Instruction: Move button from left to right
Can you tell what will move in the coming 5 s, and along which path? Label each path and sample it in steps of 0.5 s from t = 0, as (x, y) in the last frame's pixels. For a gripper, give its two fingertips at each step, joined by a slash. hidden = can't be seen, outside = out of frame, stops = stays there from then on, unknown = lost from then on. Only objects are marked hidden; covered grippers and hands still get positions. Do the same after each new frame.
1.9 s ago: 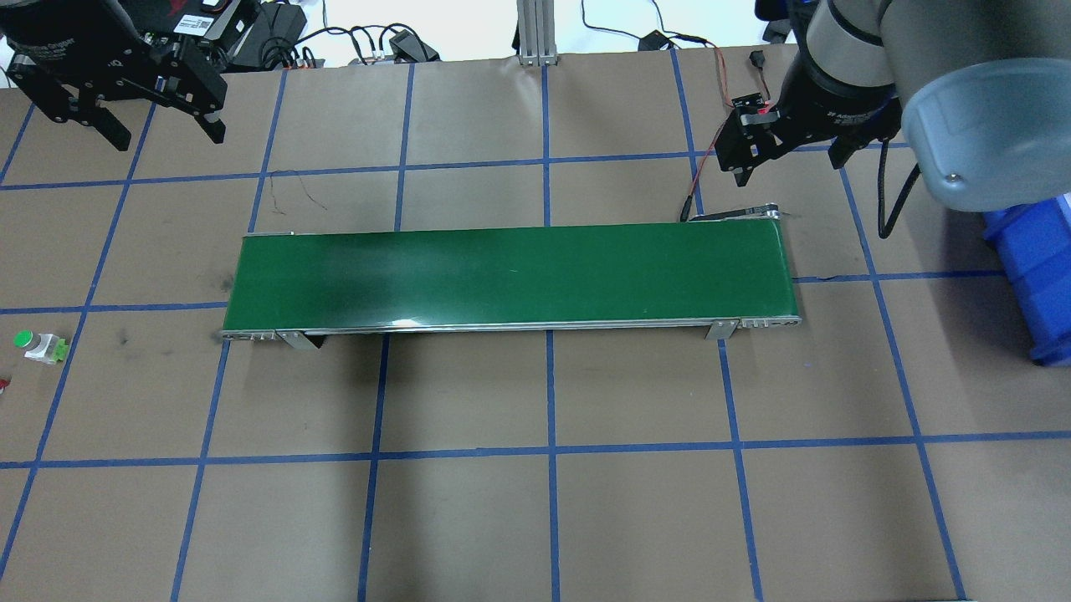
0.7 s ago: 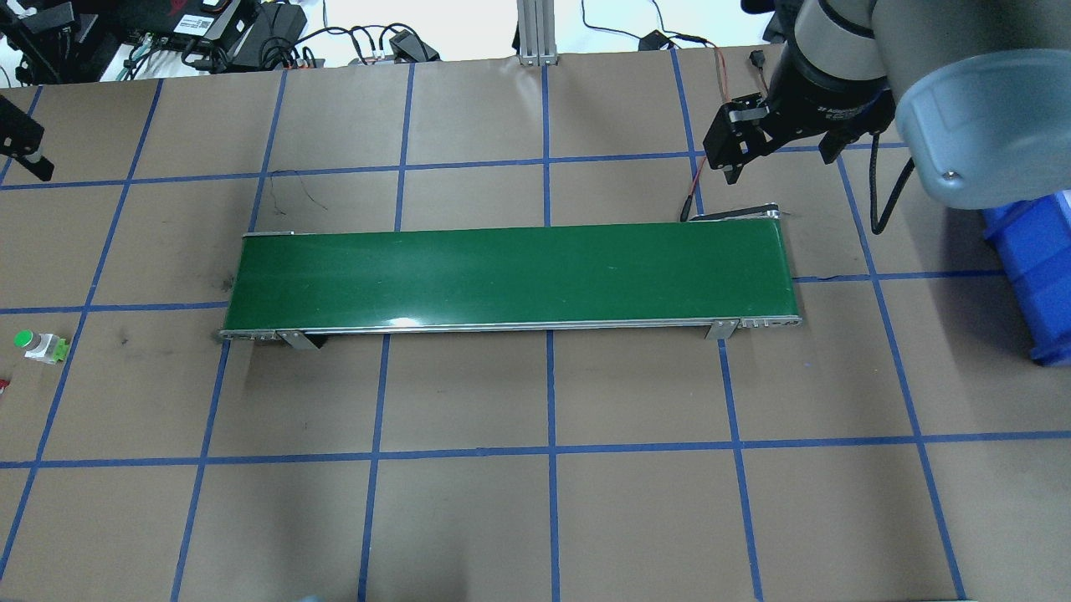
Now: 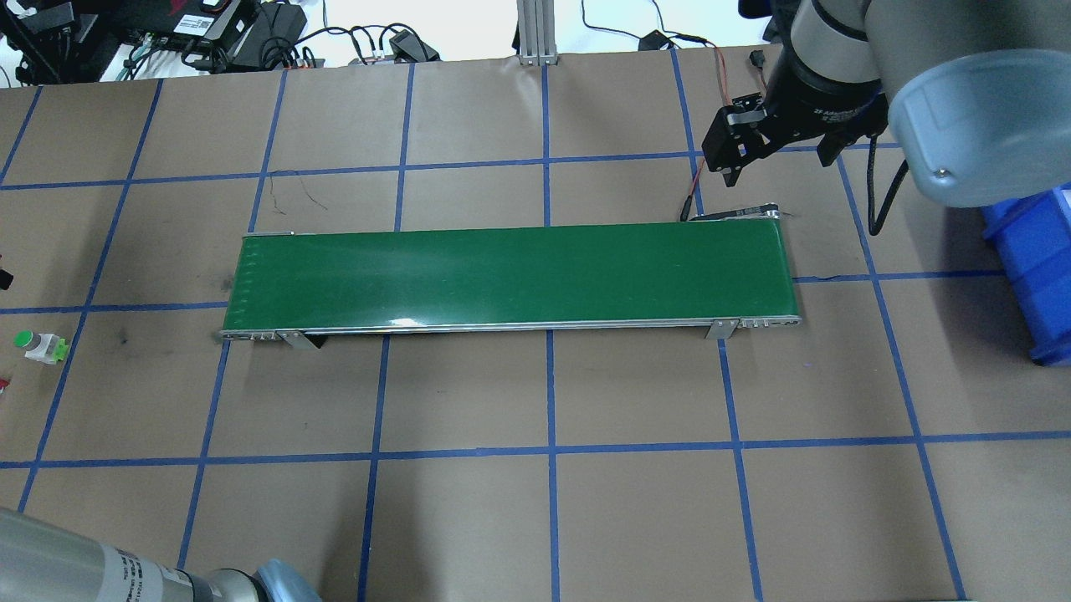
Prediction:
green push button with white body: (42, 346) (42, 346) (42, 346) (42, 346) (42, 346) (36, 345) (31, 320) (64, 279) (157, 244) (211, 242) (235, 254)
robot's left gripper: outside/(1, 281) outside/(33, 318) outside/(37, 335) (0, 341)/(43, 343) (14, 345)/(38, 346) (21, 346)/(31, 347) outside/(5, 341) (43, 278)/(53, 279) (155, 239)/(166, 239) (205, 238)/(216, 238) (224, 252)/(236, 251)

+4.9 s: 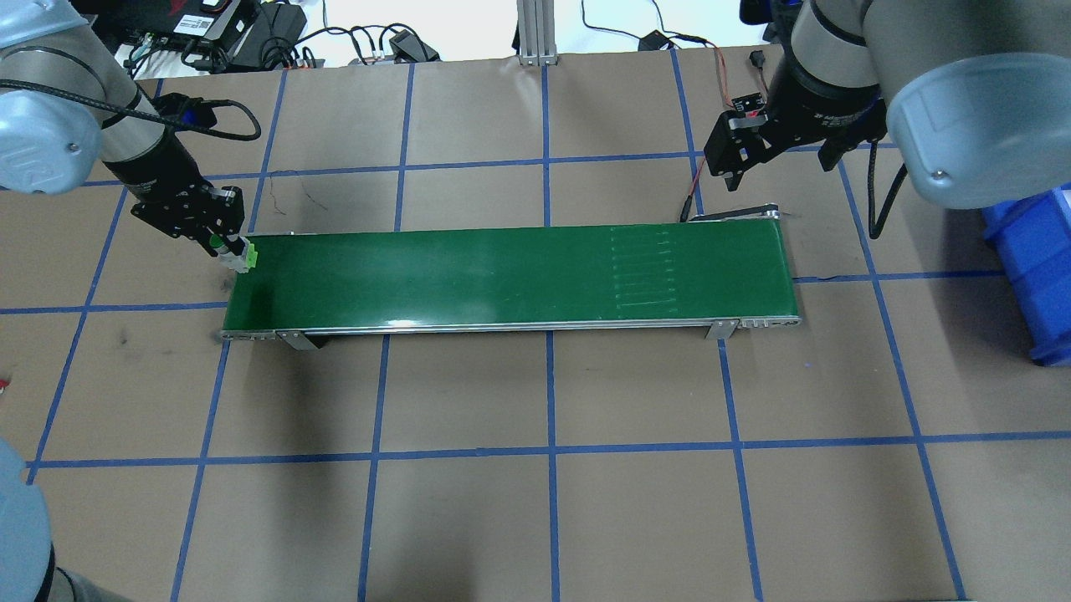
green push button with white body: (234, 252) (241, 261) (257, 268) (298, 267) (339, 264) (384, 264) (428, 263) (471, 262) (515, 261) (561, 259) (604, 258)
robot's left gripper: (223, 250)/(235, 249) (230, 263)/(248, 261) (208, 264)/(269, 258) (225, 263)/(291, 250) (202, 257)/(278, 238) (167, 203)/(249, 183) (154, 196)/(238, 175) (152, 197)/(235, 175) (138, 202)/(224, 183) stops
robot's right gripper: (732, 181)/(820, 164) (732, 183)/(820, 166) (732, 183)/(820, 166) (731, 184)/(819, 166) (698, 184)/(780, 171) (654, 175)/(727, 167) (583, 191)/(649, 190) (554, 211)/(616, 216) (544, 226)/(604, 234) (545, 237)/(587, 246) (596, 264)/(596, 264)

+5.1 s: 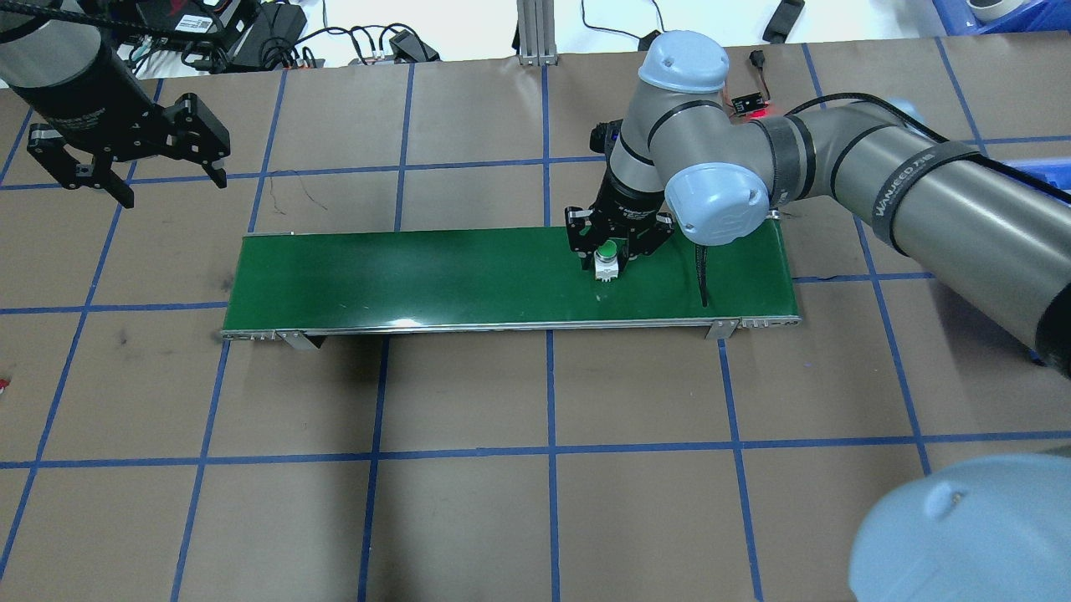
green push button with white body: (607, 259) (639, 242) (760, 175) (964, 154) hidden hidden hidden hidden hidden hidden hidden
robot's left gripper: (133, 200)/(220, 181) (132, 199)/(219, 180) (131, 199)/(218, 181) (132, 201)/(219, 182) (133, 201)/(220, 183) (135, 202)/(221, 183) (134, 202)/(220, 184) (132, 202)/(219, 184) (134, 201)/(222, 186) (176, 200)/(263, 186) (180, 204)/(267, 189)
robot's right gripper: (601, 266)/(601, 266) (633, 250)/(633, 250) (745, 187)/(745, 187) (962, 162)/(962, 162) outside outside outside outside outside outside outside

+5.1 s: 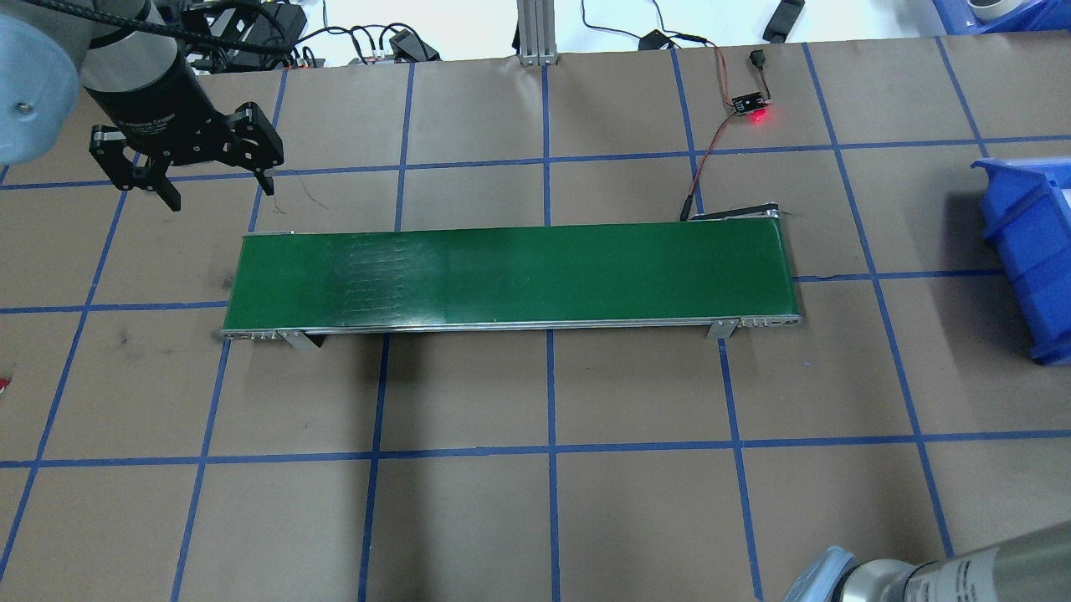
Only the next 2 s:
robot's left gripper: (180, 204)/(267, 189) (180, 205)/(267, 190) (179, 205)/(266, 190) (194, 203)/(279, 186) (211, 206)/(294, 188)
robot's right gripper: outside (997, 139)/outside (731, 135)/(820, 123) (680, 154)/(768, 140) (698, 149)/(787, 138)

